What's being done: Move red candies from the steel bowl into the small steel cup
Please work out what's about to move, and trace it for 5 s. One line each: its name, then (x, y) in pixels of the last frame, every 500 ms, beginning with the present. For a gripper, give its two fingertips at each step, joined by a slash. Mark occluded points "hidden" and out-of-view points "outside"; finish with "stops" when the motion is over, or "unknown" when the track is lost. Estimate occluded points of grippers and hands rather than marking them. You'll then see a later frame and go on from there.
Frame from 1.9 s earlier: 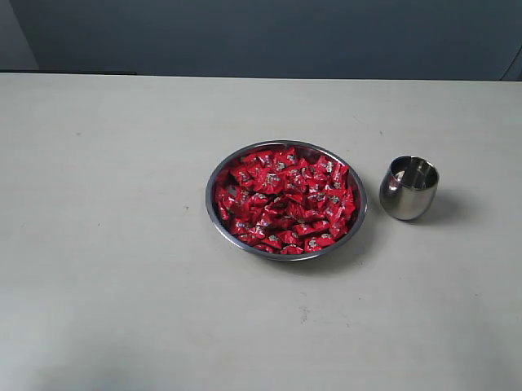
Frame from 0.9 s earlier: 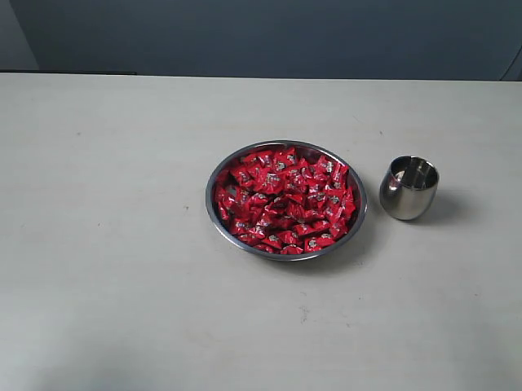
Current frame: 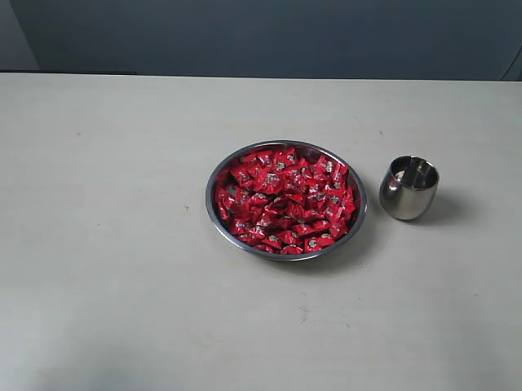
robot's right gripper: outside outside outside (495, 136)/(520, 133) (367, 169)/(394, 157) (284, 189)/(305, 174) (277, 200)/(296, 184) (288, 196)/(290, 194) (277, 184)/(294, 172) (282, 197)/(293, 190) (287, 192)/(287, 192)

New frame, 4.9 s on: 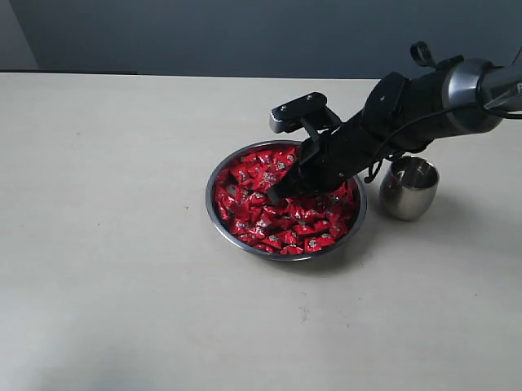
red wrapped candy: hidden (309, 163) (396, 144) (415, 169) hidden hidden hidden hidden hidden hidden hidden
robot's right gripper: (287, 193)/(287, 192) (289, 147)/(289, 147) (406, 146)/(406, 146) (416, 163)/(416, 163) (408, 164)/(426, 160) (402, 145)/(422, 143) (437, 151)/(456, 149) (372, 149)/(389, 145) (272, 178)/(289, 168) (247, 218)/(268, 199) (250, 229)/(270, 211)

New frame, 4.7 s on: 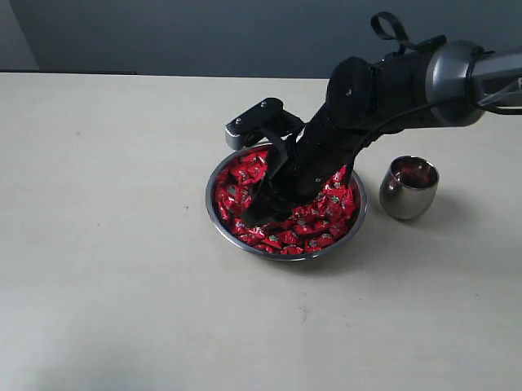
red wrapped candy: hidden hidden hidden (423, 157) (419, 186) hidden hidden hidden hidden hidden hidden
red wrapped candy: hidden hidden hidden (268, 182) (268, 182) (268, 182) (267, 182) (330, 172) (409, 158) (417, 166) hidden
robot's right gripper: (250, 223)/(270, 203) (258, 218)/(261, 216) (276, 174)/(277, 173) (417, 155)/(418, 154) (401, 144)/(422, 141) (279, 153)/(305, 140) (244, 173)/(268, 162) (259, 155)/(259, 155) (392, 134)/(393, 134) (410, 154)/(411, 154) (397, 157)/(425, 151)

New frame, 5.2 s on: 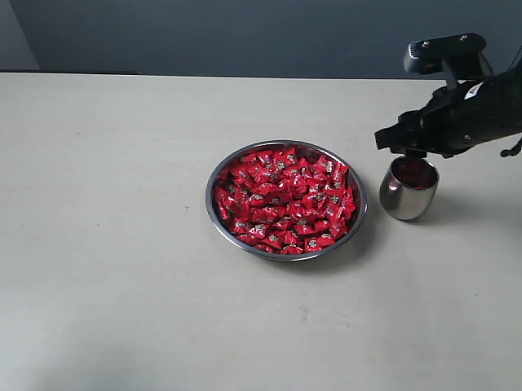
robot's right gripper: (388, 148)/(419, 141) (318, 213)/(346, 201) (311, 216)/(337, 206) (295, 199)/(321, 189) (309, 199)/(310, 199) (304, 192)/(322, 184) (315, 207)/(336, 195) (313, 203)/(334, 191) (314, 199)/(331, 190) (315, 206)/(334, 195) (325, 197)/(325, 197)

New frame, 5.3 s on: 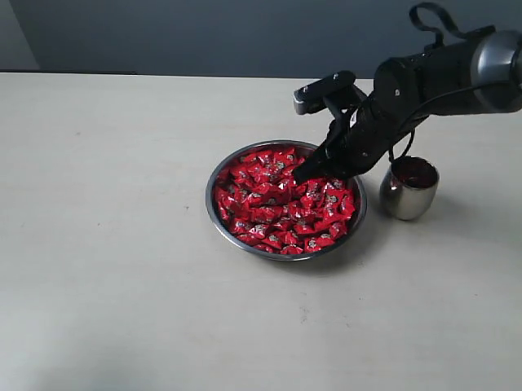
red wrapped candy: hidden hidden hidden (323, 168) hidden hidden (350, 137) (401, 155) (418, 184) stops
robot's right gripper: (326, 174)/(326, 174) (318, 165)/(332, 159) (305, 166)/(327, 156) (309, 159)/(331, 150) (313, 164)/(334, 155) (324, 164)/(324, 164) (343, 122)/(343, 122) (414, 155)/(414, 155) (397, 166)/(423, 159) (305, 171)/(328, 159) (246, 219)/(269, 199)

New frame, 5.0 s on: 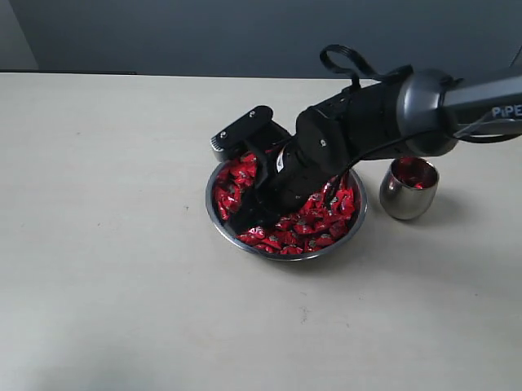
robot's right gripper: (246, 221)/(269, 201) (256, 218)/(258, 216) (279, 168)/(279, 168) (407, 152)/(407, 152) (397, 165)/(416, 160) (299, 155)/(321, 145) (259, 195)/(281, 185) (266, 200)/(266, 200) (273, 166)/(274, 166) (272, 207)/(279, 203) (286, 218)/(286, 218)

